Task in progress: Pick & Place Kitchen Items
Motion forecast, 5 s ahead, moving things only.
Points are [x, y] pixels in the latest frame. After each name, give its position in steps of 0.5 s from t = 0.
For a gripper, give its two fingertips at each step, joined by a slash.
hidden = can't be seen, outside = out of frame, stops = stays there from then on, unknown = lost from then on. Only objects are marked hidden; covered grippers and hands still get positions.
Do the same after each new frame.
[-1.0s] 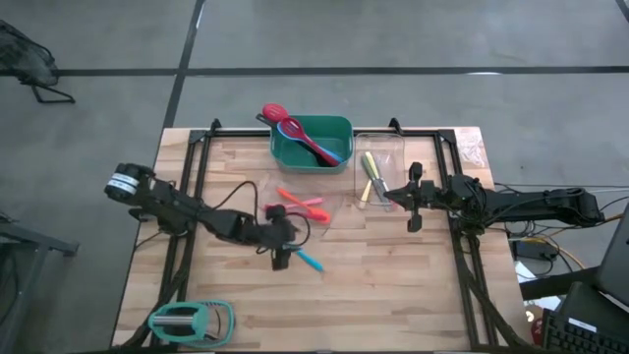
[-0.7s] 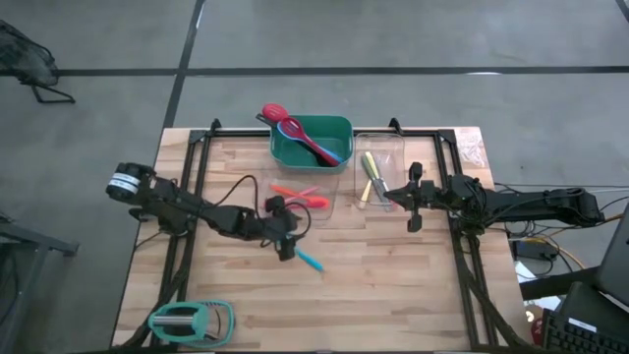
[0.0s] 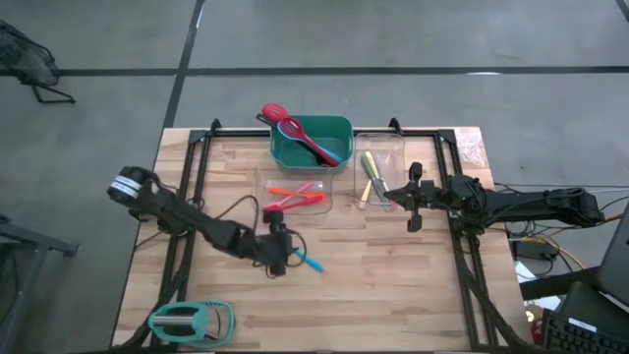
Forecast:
small blue spoon: [297, 253] [297, 253] [295, 256] [291, 261] [290, 261] [291, 262] [295, 253] [302, 250] [303, 232] [299, 200] [297, 193]
robot's left gripper: [299, 233]/[300, 248] [298, 245]/[298, 245] [294, 251]/[294, 251] [293, 262]/[293, 264] [274, 249]/[272, 262] [274, 246]/[271, 261] [276, 246]/[274, 255] [277, 254]/[276, 256] [282, 220]/[282, 222] [275, 191]/[276, 193] [273, 189]/[274, 194]

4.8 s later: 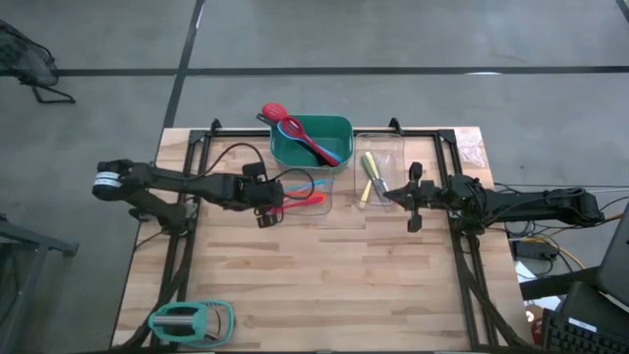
robot's left gripper: [274, 190]/[274, 193] [272, 188]/[273, 194] [284, 214]/[284, 215] [265, 211]/[265, 213] [251, 212]/[250, 214] [238, 210]/[238, 212] [239, 209]/[239, 212] [246, 214]/[246, 216] stops

